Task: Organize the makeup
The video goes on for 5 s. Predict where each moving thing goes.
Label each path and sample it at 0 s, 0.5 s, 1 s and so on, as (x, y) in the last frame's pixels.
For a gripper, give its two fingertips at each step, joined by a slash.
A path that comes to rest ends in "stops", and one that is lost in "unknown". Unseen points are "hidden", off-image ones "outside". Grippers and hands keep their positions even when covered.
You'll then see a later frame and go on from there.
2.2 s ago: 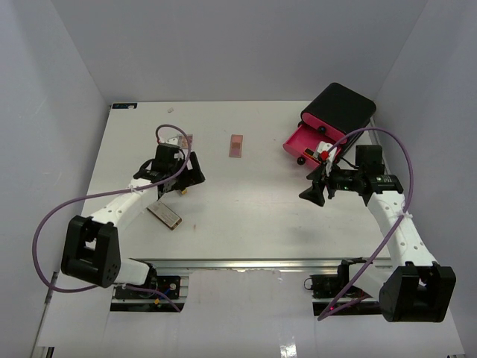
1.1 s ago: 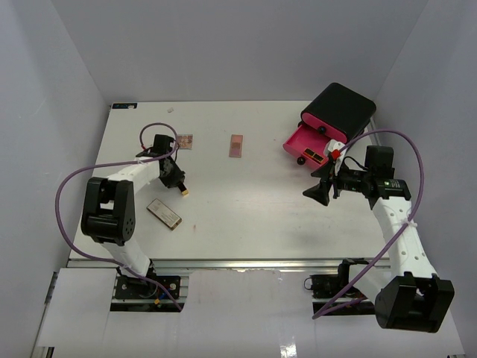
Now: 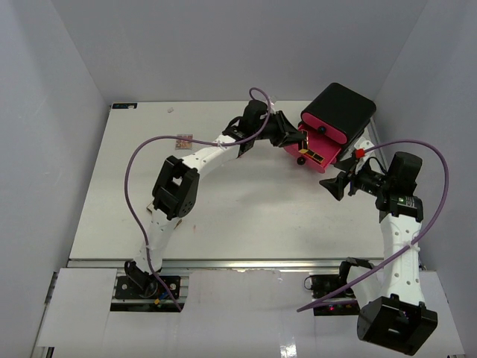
black and gold lipstick: (303, 141) (311, 135) (311, 136) (316, 141) (318, 144) (318, 144) (318, 144) (318, 144) (321, 142) hidden hidden
pink drawer with black knob: (313, 147) (313, 147) (313, 147) (313, 147) (313, 147) (313, 147) (313, 147) (313, 147) (317, 143) (327, 132) (329, 129)
robot's left gripper: (300, 139)/(303, 137) (308, 133)/(311, 129) (307, 134)/(309, 131) (308, 138)/(313, 132) (307, 141)/(315, 133) (239, 145)/(249, 142) (209, 159)/(228, 166) (202, 160)/(222, 169) stops
robot's right gripper: (319, 180)/(333, 164) (323, 179)/(338, 163) (324, 179)/(339, 163) (325, 178)/(341, 163) (324, 180)/(339, 164) (313, 195)/(319, 182) (286, 191)/(288, 188) (294, 183)/(300, 174) (298, 175)/(311, 161) (308, 154)/(324, 142) (311, 150)/(328, 138)

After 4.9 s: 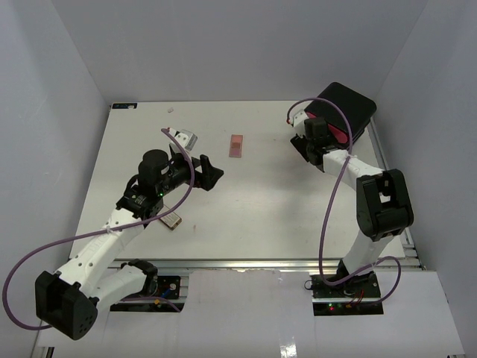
robot's left gripper: (203, 162)/(223, 171) (204, 164)/(224, 173) (205, 165)/(224, 174) (205, 166)/(224, 175) (223, 173)/(237, 182) (273, 168)/(286, 168) (301, 156)/(310, 153) (309, 150)/(316, 146) (310, 151)/(316, 147) (313, 154)/(318, 151) (304, 165)/(307, 164)
robot's right gripper: (311, 150)/(328, 138) (307, 140)/(325, 128) (297, 172)/(307, 158) (307, 159)/(321, 146) (296, 163)/(308, 146) (325, 168)/(336, 156) (329, 171)/(337, 159) stops

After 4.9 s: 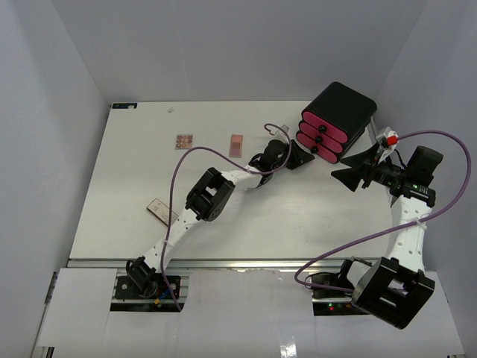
pink drawer with black knob: (326, 138) (326, 138) (326, 138) (326, 138) (326, 138) (326, 138) (320, 145) (312, 155) stops
robot's left gripper: (311, 158)/(313, 157) (300, 162)/(309, 160) (307, 157)/(315, 153) (309, 153)/(316, 149) (311, 151)/(317, 147) (312, 151)/(316, 148) (306, 159)/(310, 156) (296, 171)/(303, 168) (284, 166)/(295, 164) (220, 140)/(237, 144) (164, 159)/(189, 166)
robot's right gripper: (332, 171)/(341, 160) (332, 172)/(341, 161) (332, 172)/(341, 161) (332, 172)/(341, 161) (332, 171)/(342, 161) (332, 171)/(342, 161) (333, 171)/(343, 161) (332, 174)/(342, 164) (328, 176)/(338, 165) (293, 178)/(302, 164) (235, 157)/(250, 148)

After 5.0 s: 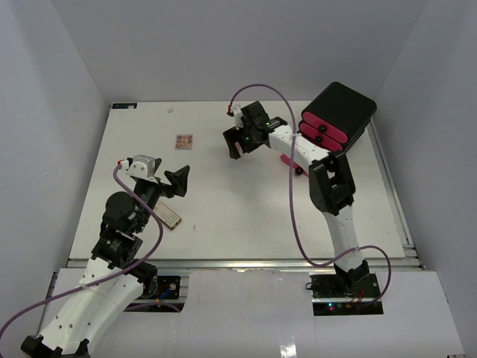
pink blush palette: (236, 146) (236, 146) (237, 146) (245, 152) (261, 156) (297, 155) (311, 158) (310, 162) stops
robot's left gripper: (162, 158)/(188, 165) (162, 159)/(188, 166) (162, 159)/(189, 166) (162, 160)/(189, 166) (163, 160)/(189, 167) (165, 161)/(191, 167) (167, 162)/(192, 169) (168, 162)/(193, 169) (184, 174)/(206, 175) (162, 214)/(181, 199) (155, 228)/(171, 210)
robot's right gripper: (232, 156)/(248, 147) (227, 145)/(247, 140) (229, 148)/(247, 144) (237, 150)/(248, 146) (251, 157)/(260, 150) (306, 160)/(314, 151) (311, 166)/(318, 157) (308, 165)/(321, 150) (295, 169)/(307, 150) (294, 185)/(303, 168) (298, 185)/(308, 168)

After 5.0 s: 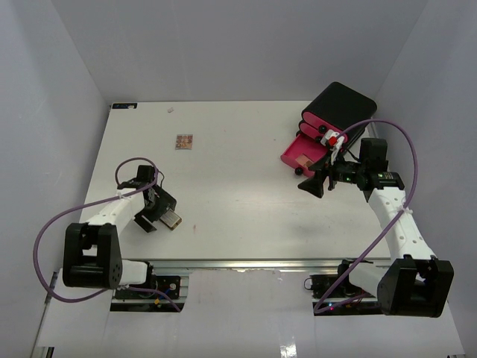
long beige palette: (164, 214) (164, 214) (170, 208) (255, 174) (294, 156) (308, 149) (314, 149) (315, 151) stops
robot's left gripper: (155, 228)/(171, 210) (155, 222)/(169, 207) (166, 211)/(176, 201) (250, 176)/(261, 168) (298, 151)/(308, 143) (303, 154)/(312, 144) (308, 149)/(318, 137) (303, 155)/(314, 143) (292, 140)/(306, 129) (214, 140)/(228, 131) (176, 140)/(196, 138)
robot's right gripper: (298, 185)/(308, 168) (300, 183)/(310, 168) (300, 183)/(311, 167) (308, 179)/(320, 164) (319, 175)/(333, 161) (320, 175)/(334, 161) (320, 175)/(334, 161) (321, 175)/(335, 161) (320, 177)/(333, 163) (318, 180)/(330, 164) (318, 181)/(329, 165)

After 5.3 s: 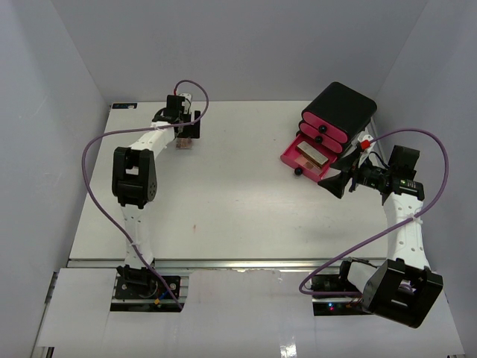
small square eyeshadow palette: (184, 142) (184, 142) (184, 142) (188, 142) (232, 144) (300, 148) (305, 155) (307, 157) (309, 160) stops
robot's left gripper: (174, 133)/(194, 134) (174, 139)/(193, 141) (173, 140)/(192, 141) (175, 142)/(191, 140) (240, 143)/(255, 143) (299, 142)/(312, 145) (302, 146)/(316, 150) (302, 146)/(317, 149) (301, 144)/(318, 149) (253, 136)/(272, 141) (206, 168)/(224, 177)
robot's right gripper: (318, 181)/(329, 165) (318, 181)/(329, 165) (318, 181)/(329, 165) (318, 181)/(329, 165) (318, 181)/(330, 164) (320, 181)/(332, 164) (320, 181)/(333, 164) (320, 181)/(333, 164) (321, 181)/(333, 164) (318, 188)/(330, 170) (290, 194)/(291, 193)

